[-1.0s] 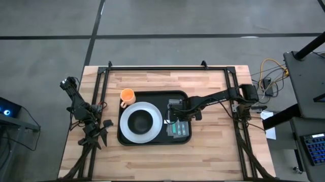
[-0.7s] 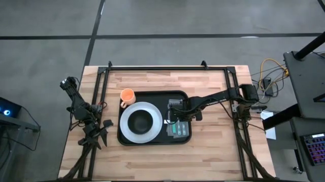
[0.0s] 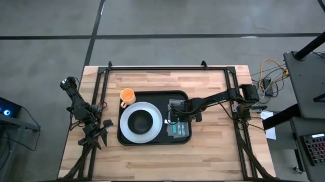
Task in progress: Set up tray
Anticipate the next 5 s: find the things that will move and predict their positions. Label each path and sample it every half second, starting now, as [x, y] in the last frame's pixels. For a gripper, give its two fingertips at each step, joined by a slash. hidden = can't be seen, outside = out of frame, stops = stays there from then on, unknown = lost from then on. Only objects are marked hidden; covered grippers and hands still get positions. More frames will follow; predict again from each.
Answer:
robot's right gripper: [182, 121]/[183, 121] [182, 122]/[183, 122] [181, 122]/[183, 122] [182, 121]/[184, 121] [179, 118]/[181, 118] [165, 112]/[167, 111] [151, 130]/[152, 127] [156, 119]/[156, 117] [175, 115]/[175, 112] [195, 110]/[194, 108] [200, 109]/[200, 107]

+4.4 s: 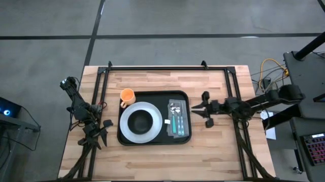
robot's right gripper: [191, 111]/[191, 108] [200, 110]/[199, 107] [201, 108]/[201, 106] [204, 113]/[203, 111] stops

